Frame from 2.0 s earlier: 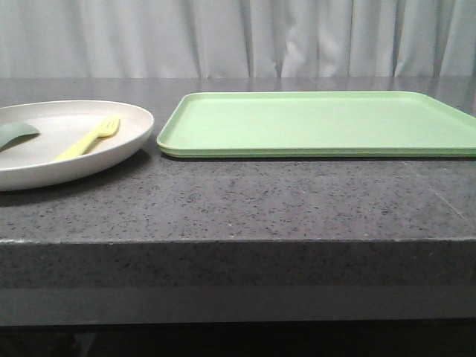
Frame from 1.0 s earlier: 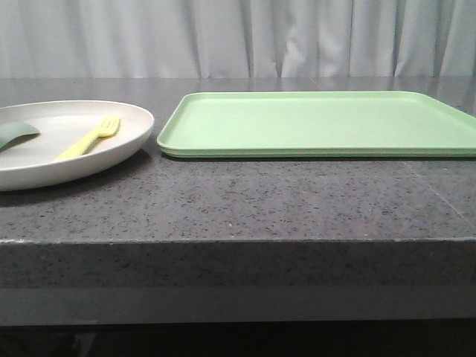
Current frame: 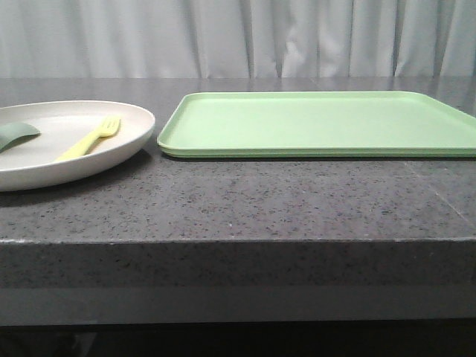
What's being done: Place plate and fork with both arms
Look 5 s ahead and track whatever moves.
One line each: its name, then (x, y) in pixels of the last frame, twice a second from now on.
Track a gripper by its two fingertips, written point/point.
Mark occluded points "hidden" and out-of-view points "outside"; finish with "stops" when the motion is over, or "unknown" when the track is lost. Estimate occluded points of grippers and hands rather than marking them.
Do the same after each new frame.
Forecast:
cream round plate: (43, 145) (39, 140) (39, 112) (105, 72) (233, 83) (307, 96) (337, 103) (334, 107) (332, 111) stops
yellow plastic fork: (87, 141) (83, 138) (83, 113) (152, 72) (270, 85) (337, 97) (365, 103) (362, 109) (360, 113) stops
grey-green plastic spoon: (6, 138) (2, 132) (2, 104) (70, 71) (194, 83) (264, 97) (292, 107) (288, 108) stops
robot's left gripper: outside outside outside outside (149, 79)/(151, 78) (239, 92)/(241, 91) (245, 105)/(247, 104) (244, 98)/(245, 97) (239, 100)/(242, 98) (234, 54)/(262, 38) (241, 15)/(242, 14)

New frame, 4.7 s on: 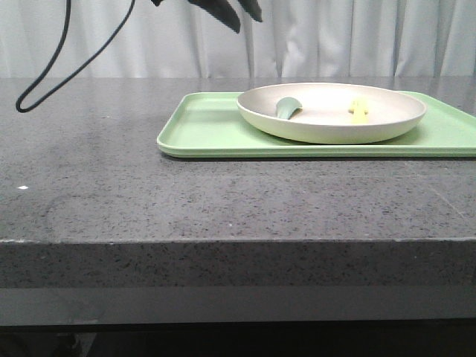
yellow plastic fork: (359, 115) (359, 115) (359, 115) (359, 115) (359, 115) (359, 115) (359, 115) (358, 114) (355, 114) (353, 114) (386, 97)
robot's left gripper: (238, 18)/(251, 11) outside (55, 4)/(55, 4) outside outside outside stops
robot's right gripper: outside outside outside outside outside (363, 49)/(417, 60) (337, 95)/(384, 102) (336, 105)/(383, 111) (354, 110)/(369, 111) (355, 109)/(368, 111) (352, 84)/(366, 85)

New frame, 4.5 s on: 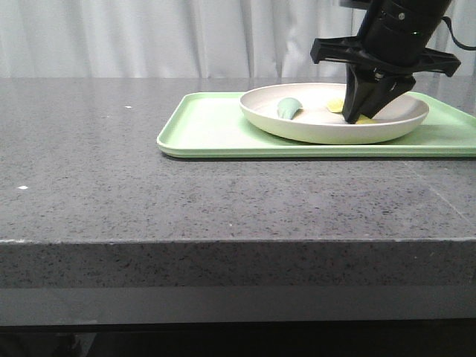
yellow plastic fork: (353, 114) (388, 96) (423, 79) (444, 80) (448, 107) (449, 118) stops
robot's right gripper: (355, 109)/(368, 111) (352, 80)/(365, 82) (389, 60)/(403, 62) (446, 68)/(461, 70) (441, 108)/(455, 109) (437, 104)/(458, 106) (456, 28)/(475, 30) outside outside outside outside

